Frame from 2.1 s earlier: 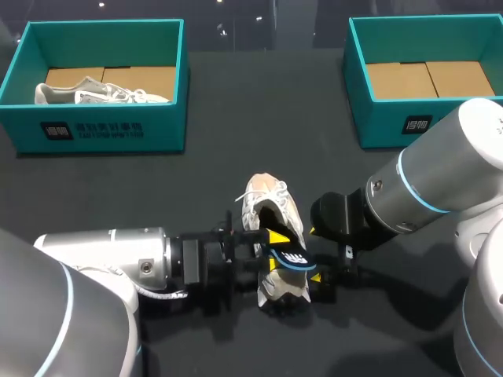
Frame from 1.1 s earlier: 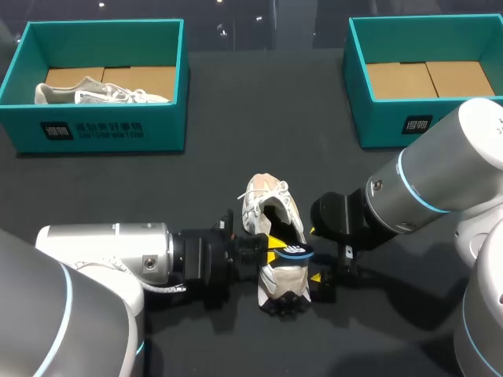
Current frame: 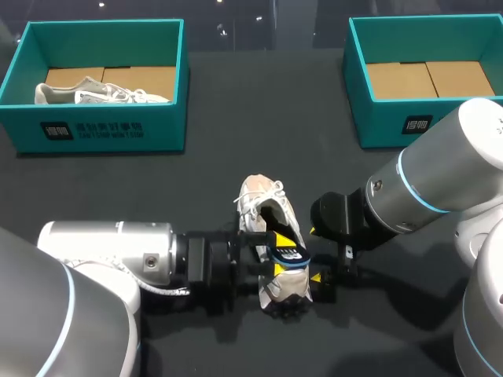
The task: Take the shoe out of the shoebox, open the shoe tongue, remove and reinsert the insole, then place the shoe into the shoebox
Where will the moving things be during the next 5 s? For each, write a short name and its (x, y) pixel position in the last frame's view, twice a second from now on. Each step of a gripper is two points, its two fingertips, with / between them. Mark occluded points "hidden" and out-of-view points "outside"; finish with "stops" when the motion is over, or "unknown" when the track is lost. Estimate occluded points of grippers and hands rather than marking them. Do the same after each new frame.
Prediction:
robot's left gripper: (294, 248)/(293, 264) (287, 251)/(287, 253) (288, 248)/(288, 251) (288, 245)/(288, 260) (285, 257)/(285, 260) (284, 248)/(284, 255) (283, 247)/(280, 267) (279, 240)/(272, 261) (263, 239)/(253, 259) (234, 238)/(227, 245) (210, 227)/(210, 227)
robot's right gripper: (315, 281)/(314, 240) (315, 281)/(314, 240) (315, 281)/(314, 240) (315, 281)/(314, 240) (315, 281)/(314, 240) (315, 281)/(314, 240) (315, 281)/(314, 240) (315, 281)/(314, 240) (315, 281)/(314, 240) (331, 278)/(330, 237) (363, 270)/(357, 229)

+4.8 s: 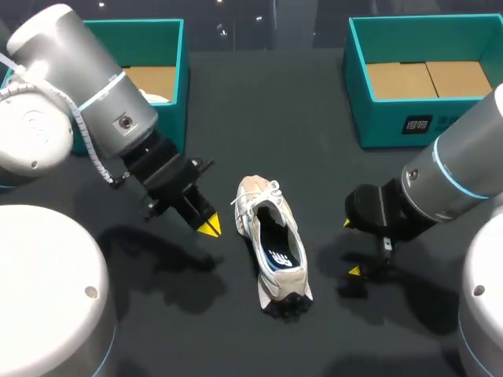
robot's left gripper: (216, 235)/(215, 235) (211, 226)/(210, 226) (208, 229)/(207, 229) (212, 225)/(212, 225) (214, 222)/(213, 222) (214, 222)/(214, 223) (232, 227)/(232, 227) (258, 242)/(258, 242) (266, 247)/(266, 247) (262, 241)/(261, 241) (267, 244)/(267, 245)
robot's right gripper: (354, 275)/(349, 233) (369, 269)/(363, 227) (389, 271)/(383, 230) (396, 270)/(389, 229) stops

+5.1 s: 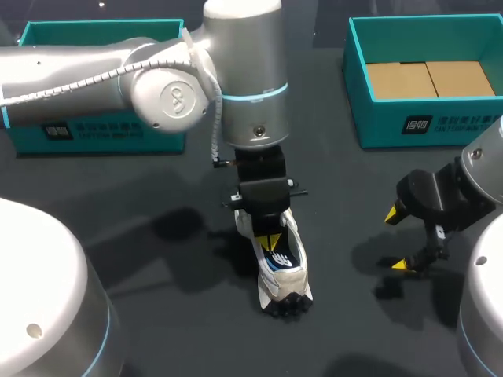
robot's left gripper: (269, 249)/(268, 249) (270, 259)/(269, 259) (273, 266)/(273, 266) (266, 263)/(266, 263) (272, 274)/(271, 274) (285, 276)/(284, 276) (282, 279)/(281, 279) (270, 273)/(270, 273) (274, 278)/(274, 278) (282, 266)/(282, 266) (285, 251)/(276, 254)

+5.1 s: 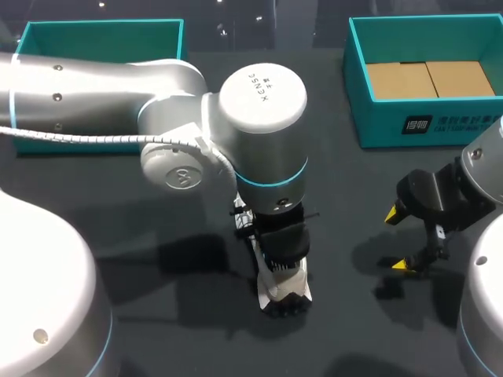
robot's left gripper: (285, 250)/(273, 254) (289, 244)/(269, 250) (297, 243)/(264, 252) (292, 239)/(265, 247) (289, 235)/(264, 243) (288, 231)/(258, 241) (293, 221)/(253, 234) (285, 207)/(246, 220) (269, 180)/(245, 189) (266, 179)/(250, 185) (275, 214)/(257, 221)

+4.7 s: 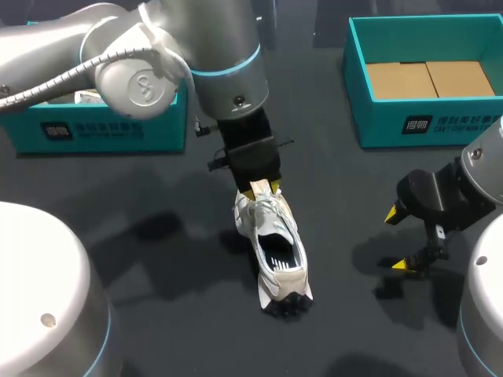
robot's left gripper: (270, 193)/(254, 199) (276, 227)/(259, 233) (284, 229)/(269, 235) (279, 241)/(267, 244) (283, 241)/(268, 246) (287, 225)/(242, 243) (292, 228)/(257, 259) (286, 236)/(273, 278) (278, 240)/(290, 281) (286, 259)/(298, 302) (288, 268)/(300, 310)

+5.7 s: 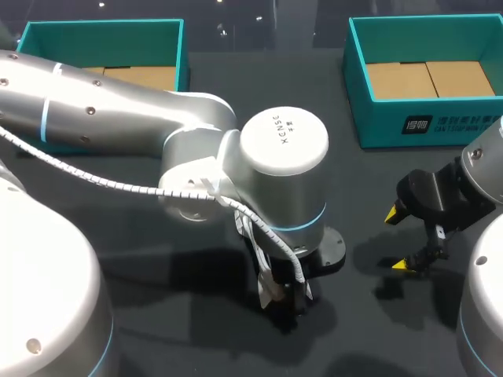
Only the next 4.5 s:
white and beige sneaker: (273, 245) (273, 245) (269, 236) (271, 190) (260, 165) (241, 137) (201, 77) (172, 50) (147, 32) (103, 6)
robot's left gripper: (288, 286)/(296, 313) (289, 296)/(293, 310) (289, 297)/(292, 305) (292, 256)/(293, 264) (273, 209)/(275, 217) (259, 198)/(261, 205) (210, 131)/(211, 137) (177, 106)/(178, 112) (151, 79)/(151, 85) (99, 30)/(99, 35)

